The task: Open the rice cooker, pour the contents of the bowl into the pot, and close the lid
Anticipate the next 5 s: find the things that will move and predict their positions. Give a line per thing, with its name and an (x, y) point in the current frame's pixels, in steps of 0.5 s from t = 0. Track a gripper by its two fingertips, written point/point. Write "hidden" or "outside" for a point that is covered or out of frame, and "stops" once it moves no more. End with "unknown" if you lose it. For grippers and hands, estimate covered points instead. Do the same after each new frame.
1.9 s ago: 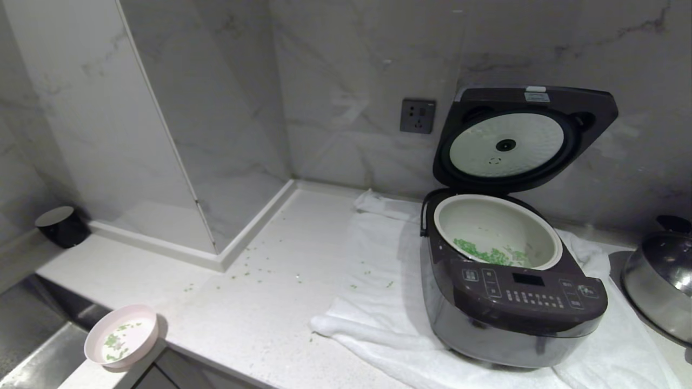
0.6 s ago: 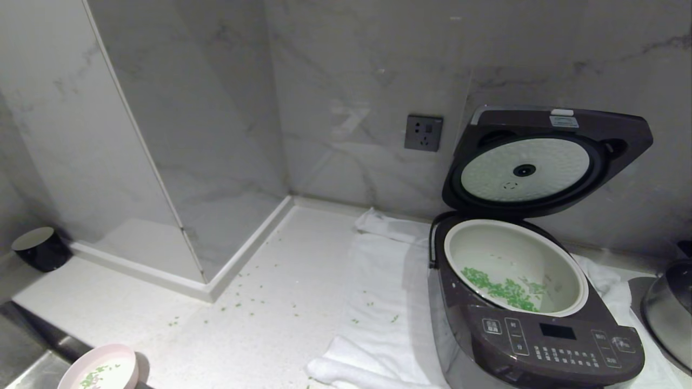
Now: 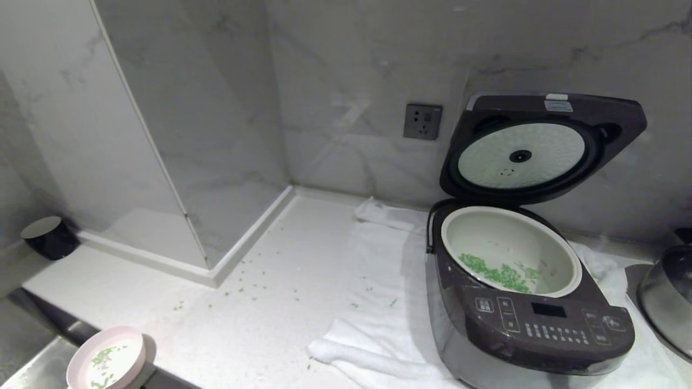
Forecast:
pink bowl: (107, 362) (79, 370) (50, 379) (24, 387) stops

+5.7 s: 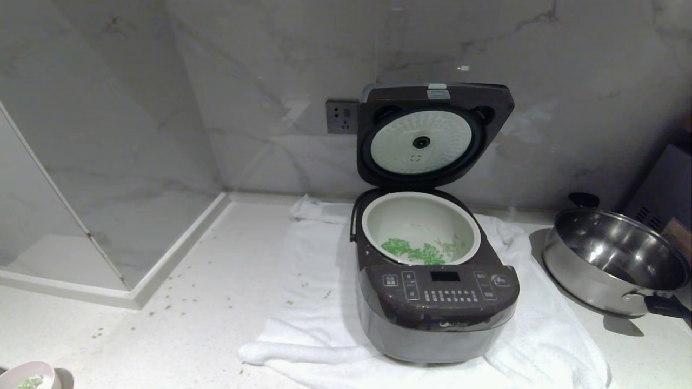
pink bowl: (24, 387) (24, 387) (24, 387) (24, 387) (24, 387) (24, 387) (28, 385) (37, 381) (51, 376) (70, 368) (89, 363)
robot's left gripper: outside outside outside/(29, 386) outside outside/(36, 387) outside outside outside outside outside outside

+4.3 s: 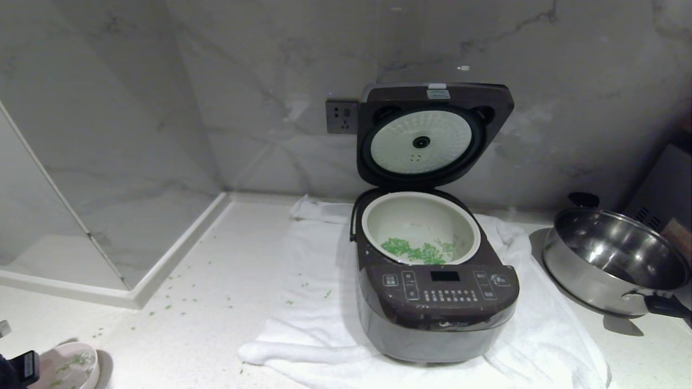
pink bowl: (62, 372) (80, 365) (100, 362) (123, 357) (144, 342) (159, 332) (174, 322) (190, 311) (205, 299) (221, 285) (236, 272)
robot's left gripper: outside outside outside/(77, 388) (96, 380)/(98, 378) (120, 361)/(122, 360) (138, 350)/(140, 348) (152, 337)/(154, 336) (169, 329)/(170, 327) (185, 315)/(187, 314) (202, 305)/(203, 304) (213, 290)/(214, 289)

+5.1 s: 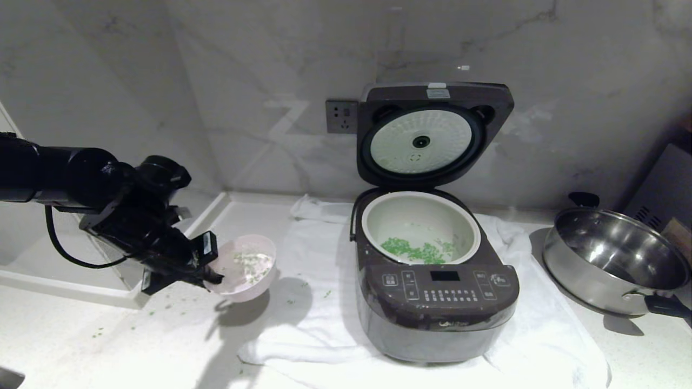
pink bowl: (240, 268) (256, 254) (275, 239) (300, 233) (317, 237) (322, 239) (328, 241) (342, 237) (345, 239) (344, 243) (347, 245)
robot's left gripper: (218, 286)/(220, 285) (231, 273)/(233, 272) (251, 254)/(253, 253) (280, 246)/(282, 246) (291, 249)/(293, 248) (294, 250)/(295, 249) (301, 252)/(303, 251) (312, 245)/(314, 245) (319, 249)/(321, 249) stops

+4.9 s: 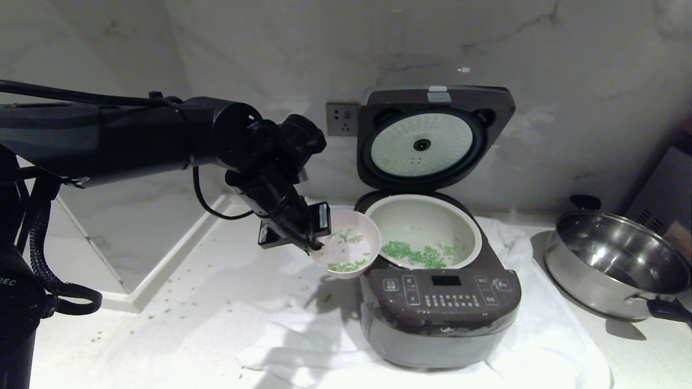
pink bowl: (345, 244) (352, 245) (363, 240) (370, 240) (378, 240) (392, 238) (422, 243) (432, 223) (445, 208) (440, 190) (432, 187)
robot's left gripper: (317, 251)/(319, 250) (320, 250)/(322, 250) (336, 247)/(338, 247) (345, 254)/(347, 254) (351, 249)/(353, 249) (364, 244)/(366, 244) (393, 247)/(395, 247) (407, 229)/(408, 229) (420, 215)/(422, 215) (414, 174)/(416, 174) (406, 187)/(408, 187)

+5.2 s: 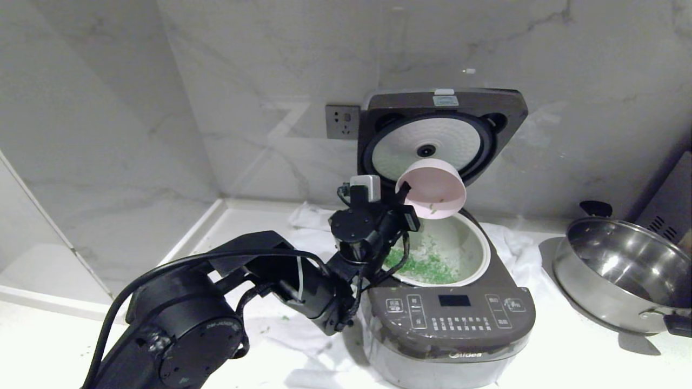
pink bowl: (430, 189) (431, 198) (397, 202) (332, 221) (254, 264) (215, 302) (215, 310) stops
robot's left gripper: (406, 187)/(408, 187) (406, 198)/(408, 198) (379, 201)/(381, 201) (312, 217)/(314, 217) (235, 276)/(237, 275) (182, 313)/(184, 312) (191, 324)/(193, 323) (186, 328)/(187, 328) (181, 333)/(191, 328) (169, 339)/(202, 322) (149, 340)/(196, 317)

